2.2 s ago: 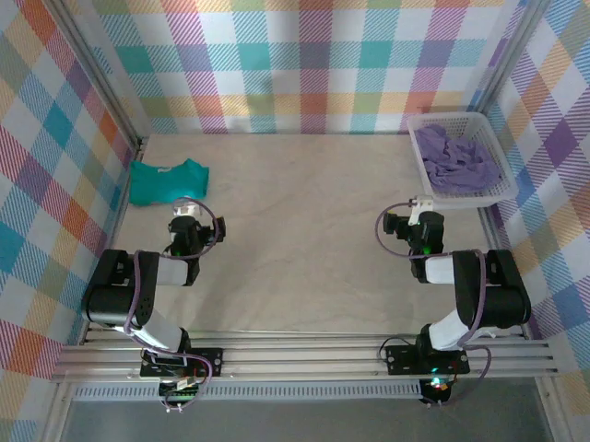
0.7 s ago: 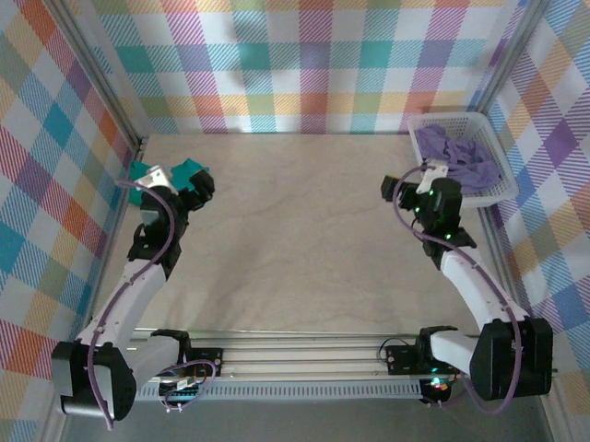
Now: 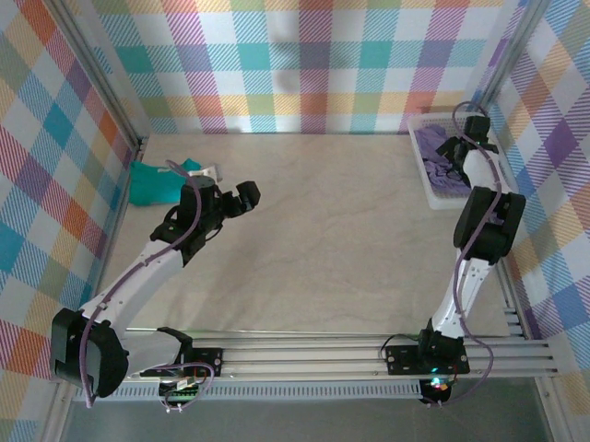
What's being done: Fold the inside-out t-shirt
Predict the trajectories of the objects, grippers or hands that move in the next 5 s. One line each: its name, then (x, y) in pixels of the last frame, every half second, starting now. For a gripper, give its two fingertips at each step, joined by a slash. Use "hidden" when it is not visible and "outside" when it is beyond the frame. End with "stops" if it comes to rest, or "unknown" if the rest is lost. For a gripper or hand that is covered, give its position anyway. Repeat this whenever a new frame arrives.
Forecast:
purple t-shirt: (455, 163) (453, 163) (462, 138) (410, 139) (328, 165) (302, 186) (296, 199) (295, 210) (295, 220) (288, 183) (289, 215)
folded teal t-shirt: (168, 183) (168, 183) (168, 183) (167, 183) (164, 182) (156, 180) stops
robot's left gripper: (225, 198)/(253, 188) (220, 203)/(249, 193) (215, 210)/(244, 198) (212, 194)/(237, 178) (205, 191)/(226, 177) (201, 185)/(220, 168) (199, 195)/(221, 177) (253, 255)/(272, 250) (264, 236)/(264, 236) (186, 136)/(187, 135) (215, 160)/(230, 155)
robot's right gripper: (448, 153)/(468, 175) (444, 165)/(450, 172) (478, 127)/(478, 127) (416, 104)/(416, 105) (341, 144)/(341, 144) (314, 160)/(315, 160) (309, 157)/(321, 164) (322, 246)/(342, 248) (323, 234)/(323, 234) (393, 134)/(394, 134) (355, 137)/(364, 136)

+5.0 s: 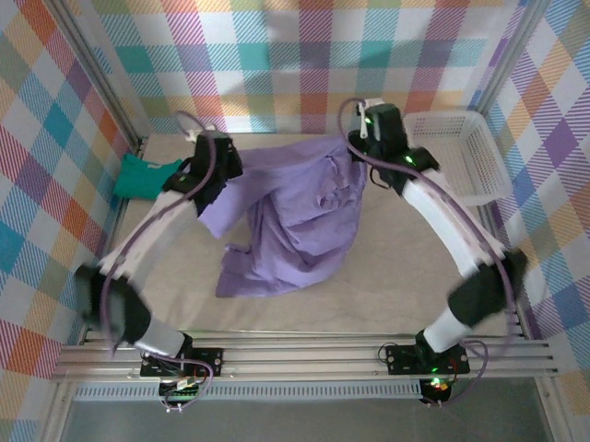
purple t-shirt: (289, 215) (281, 224) (278, 226) (274, 224) (266, 221) (268, 220) (274, 214) (302, 206) (294, 240) (292, 247) (288, 231)
robot's left gripper: (215, 160)/(229, 155) (228, 245)/(253, 240) (251, 269)/(276, 272) (294, 274)/(310, 286) (263, 246)/(264, 246) (246, 243)/(246, 243) (242, 237)/(242, 237) (207, 175)/(207, 175) (233, 206)/(233, 206) (233, 214)/(233, 214) (232, 214)/(232, 214)
robot's right gripper: (356, 137)/(363, 136) (325, 232)/(347, 227) (342, 243)/(364, 244) (340, 247)/(342, 248) (311, 230)/(322, 233) (335, 245)/(356, 246) (346, 214)/(346, 214) (386, 152)/(386, 152) (354, 212)/(367, 212) (321, 208)/(336, 203) (335, 203)/(335, 203)

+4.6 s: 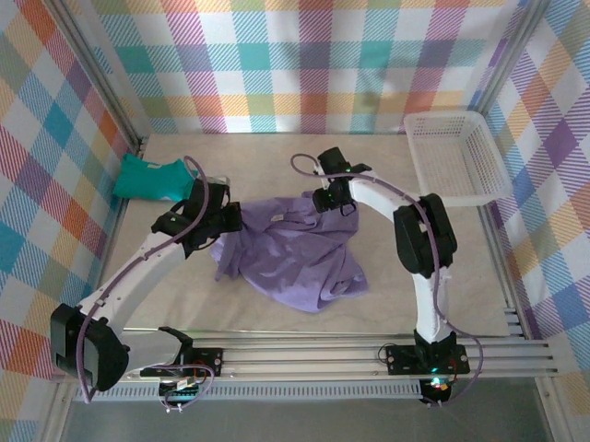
purple t-shirt: (292, 247) (287, 227) (281, 207) (281, 195) (294, 204) (281, 211) (281, 212) (284, 209) (288, 206) (291, 203) (296, 202)
robot's left gripper: (233, 214)/(233, 214) (229, 208)/(230, 208) (154, 121)/(154, 121) (112, 109)/(112, 109) (198, 96)/(199, 96) (215, 163)/(239, 158) (239, 256)/(262, 254) (242, 261)/(265, 260) (285, 270)/(301, 288) (300, 275)/(304, 284) (309, 273)/(309, 273)
robot's right gripper: (322, 204)/(336, 199) (336, 191)/(337, 191) (431, 118)/(432, 117) (462, 145)/(463, 144) (386, 81)/(387, 81) (349, 155)/(366, 150) (323, 301)/(341, 295) (330, 296)/(331, 296) (362, 254)/(363, 254) (365, 253)/(366, 253) (374, 249)/(375, 249)

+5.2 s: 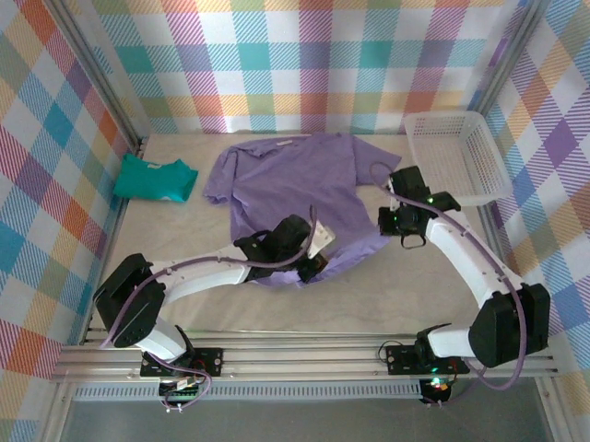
purple t-shirt: (298, 202) (310, 203) (309, 203) (312, 203) (316, 203) (317, 205) (307, 212) (302, 214) (295, 214) (292, 202) (281, 212)
robot's left gripper: (325, 260)/(325, 261) (320, 208)/(321, 208) (322, 208)/(322, 208) (332, 191)/(332, 192) (321, 186)/(322, 186) (319, 180)/(319, 180) (326, 148)/(326, 148) (306, 125)/(306, 125) (282, 110)/(282, 110) (208, 154)/(208, 154) (222, 179)/(222, 179)
robot's right gripper: (386, 226)/(391, 226) (333, 263)/(347, 251) (310, 240)/(319, 232) (298, 204)/(307, 198) (300, 195)/(311, 189) (294, 192)/(306, 186) (292, 205)/(306, 198) (301, 231)/(319, 220) (308, 225)/(311, 224) (297, 193)/(298, 192) (281, 205)/(282, 204)

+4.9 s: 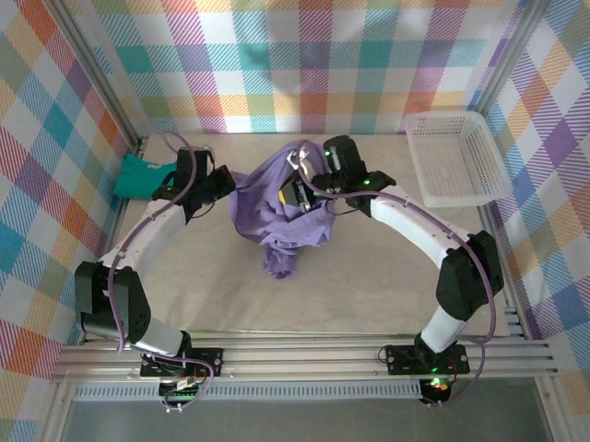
purple t-shirt: (282, 206) (277, 233) (299, 207) (316, 220) (315, 227) (312, 245) (316, 246) (323, 225) (323, 208) (324, 227) (324, 232)
robot's left gripper: (229, 180)/(229, 180) (201, 180)/(201, 179) (230, 246)/(237, 240) (255, 211)/(277, 204) (258, 203)/(258, 203) (242, 243)/(257, 236) (290, 233)/(307, 234) (279, 219)/(279, 219) (221, 186)/(221, 186) (241, 231)/(254, 228) (279, 237)/(293, 240)
robot's right gripper: (279, 194)/(279, 194) (299, 210)/(300, 209) (315, 131)/(315, 130) (316, 183)/(316, 182) (342, 160)/(342, 159) (341, 198)/(341, 197) (349, 214)/(349, 214) (363, 179)/(364, 178) (374, 142)/(374, 141) (336, 168)/(337, 168) (334, 171)/(334, 171)

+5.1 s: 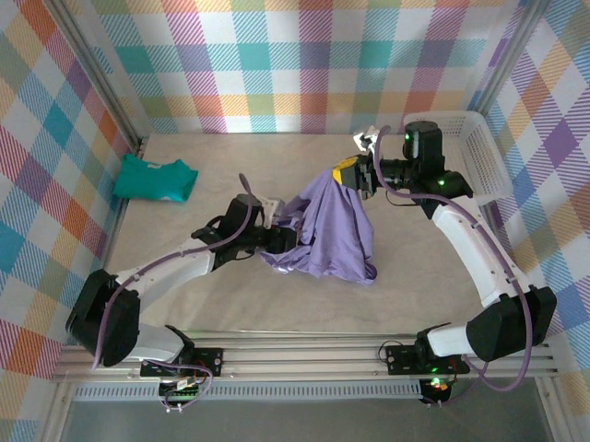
purple t-shirt: (324, 232) (325, 227) (319, 239) (329, 231) (329, 234) (315, 254) (310, 262) (312, 239) (313, 239) (317, 260) (319, 260)
robot's left gripper: (284, 235)/(296, 238) (294, 220)/(294, 220) (289, 216)/(289, 216) (255, 182)/(255, 182) (238, 168)/(238, 168) (260, 177)/(261, 177) (260, 179)/(260, 179) (248, 157)/(248, 157) (235, 169)/(236, 169) (236, 219)/(255, 220) (282, 216)/(299, 228)
robot's right gripper: (334, 171)/(334, 171) (350, 163)/(373, 158) (324, 244)/(332, 241) (360, 169)/(360, 168) (349, 232)/(352, 230) (293, 222)/(301, 205) (284, 223)/(287, 216) (321, 162)/(321, 162) (317, 181)/(317, 181) (297, 211)/(297, 211) (303, 210)/(303, 210)

